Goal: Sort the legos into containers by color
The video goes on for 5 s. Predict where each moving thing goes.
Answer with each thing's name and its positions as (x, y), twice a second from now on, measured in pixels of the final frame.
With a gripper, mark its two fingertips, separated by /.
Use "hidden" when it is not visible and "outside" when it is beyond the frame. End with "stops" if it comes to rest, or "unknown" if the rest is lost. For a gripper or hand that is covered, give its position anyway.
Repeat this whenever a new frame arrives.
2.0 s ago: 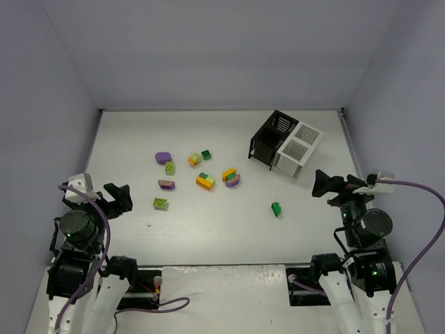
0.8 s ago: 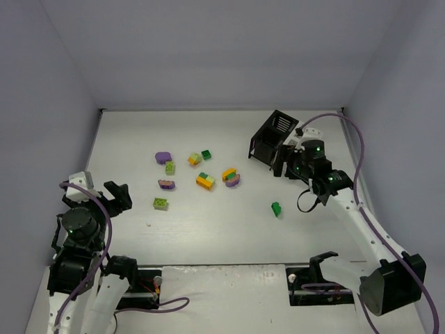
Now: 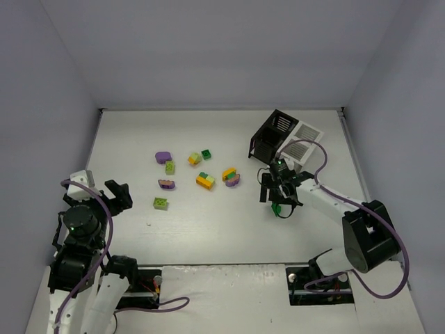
dark green lego brick: (276, 209) (276, 209) (269, 170) hidden hidden hidden hidden hidden hidden hidden hidden
robot's right gripper: (264, 201)/(281, 203) (272, 207)/(278, 208) (265, 164)/(269, 164) (277, 117)/(281, 117) (277, 108)/(280, 107) (272, 114)/(283, 111) (236, 120)/(247, 115) (205, 147)/(216, 143) (197, 148)/(209, 144) (199, 153)/(209, 150) (205, 146)/(210, 144)

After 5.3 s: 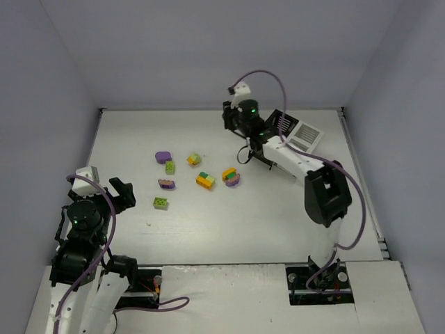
lime green lego brick: (161, 204) (161, 204) (161, 204) (161, 204) (161, 204) (161, 204) (163, 201) (184, 168) hidden hidden hidden
robot's left gripper: (108, 190)/(130, 184) (108, 190)/(130, 184) (108, 190)/(130, 184) (109, 191)/(131, 185) (109, 191)/(131, 185) (109, 191)/(131, 185) (109, 191)/(131, 185) (114, 186)/(136, 180) (128, 155)/(149, 150) (130, 161)/(151, 158) (130, 162)/(151, 158)
robot's right gripper: (223, 116)/(229, 114) (281, 102)/(287, 102) (276, 117)/(283, 116) (268, 119)/(279, 118) (206, 151)/(216, 143) (165, 212)/(172, 199) (157, 207)/(159, 202) (175, 183)/(178, 179) (269, 122)/(275, 121) (308, 134)/(314, 135) (302, 132)/(311, 134)

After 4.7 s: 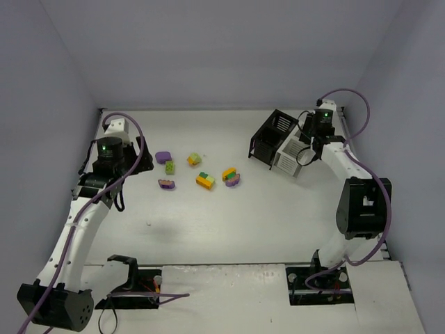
robot's left gripper: (130, 162)/(151, 158) (129, 162)/(150, 158) (125, 161)/(146, 156) stops
robot's right gripper: (304, 135)/(310, 136) (294, 128)/(305, 131) (200, 135)/(210, 133) (166, 171)/(177, 167) (163, 169)/(173, 166) (172, 166)/(177, 164) (265, 104)/(272, 104) (307, 123)/(313, 125) (300, 129)/(313, 132) (250, 129)/(264, 125) (181, 181)/(189, 167)

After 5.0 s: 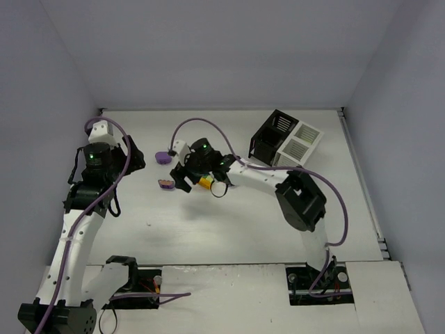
purple rounded lego: (163, 158) (163, 158) hidden (163, 158) (163, 158) (163, 158) (163, 158) (163, 158) (163, 158) (167, 158) (189, 156)
robot's left gripper: (121, 161)/(142, 154) (119, 160)/(140, 153) (119, 160)/(139, 153) (121, 160)/(141, 154) (122, 161)/(142, 154) (123, 161)/(143, 154) (130, 164)/(149, 158) (150, 159)/(169, 155) (158, 159)/(175, 157) (159, 160)/(173, 159) (167, 154)/(179, 155)
robot's right gripper: (176, 186)/(183, 172) (163, 194)/(168, 181) (164, 185)/(165, 182) (204, 143)/(206, 140) (255, 136)/(259, 134) (268, 136)/(273, 136) (265, 136)/(275, 134) (266, 147)/(278, 145) (263, 154)/(274, 151) (263, 153)/(274, 151) (255, 153)/(265, 151)

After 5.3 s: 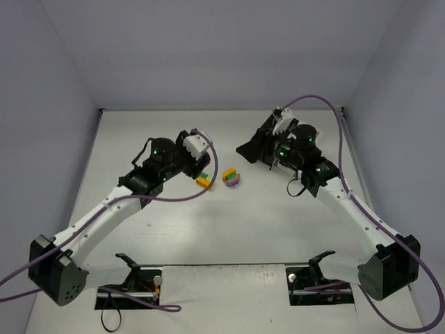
purple rounded lego: (203, 154) (202, 160) (202, 160) (232, 143) hidden (268, 143) stops
robot's left gripper: (197, 148)/(207, 159) (201, 157)/(208, 171) (202, 157)/(208, 172) (196, 150)/(208, 168) (166, 131)/(187, 137) (163, 137)/(184, 140) (176, 144)/(197, 150) (199, 176)/(215, 187) (199, 177)/(215, 188) (196, 177)/(212, 186) (202, 177)/(212, 182)
robot's right gripper: (236, 150)/(247, 147) (206, 164)/(217, 159) (199, 166)/(206, 163) (222, 148)/(227, 147) (263, 130)/(268, 129) (264, 133)/(274, 131) (264, 134)/(276, 132) (266, 150)/(278, 148) (265, 162)/(276, 160) stops

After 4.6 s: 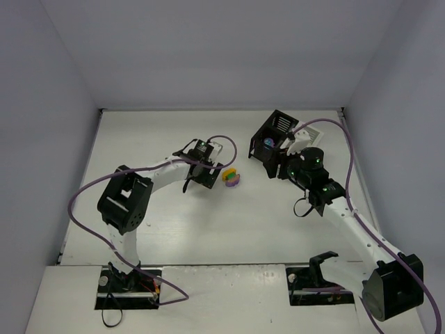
long yellow lego with green brick on top: hidden hidden hidden hidden (204, 168) (204, 168) (208, 177) stops
small lime green square lego: hidden hidden (212, 170) (211, 171) (211, 172) (211, 173) (241, 158) hidden hidden hidden hidden
robot's left gripper: (196, 176)/(212, 184) (202, 177)/(212, 183) (204, 162)/(214, 174) (202, 167)/(209, 181) (202, 165)/(210, 179) (203, 166)/(210, 179) (206, 171)/(213, 184) stops
robot's right gripper: (264, 164)/(275, 161) (261, 165)/(272, 163) (234, 168)/(244, 165) (213, 174)/(222, 169) (207, 178)/(215, 174) (208, 176)/(211, 174) (239, 157)/(243, 156) (290, 126)/(297, 127) (306, 131)/(311, 132) (294, 128)/(305, 130) (232, 151)/(243, 147)

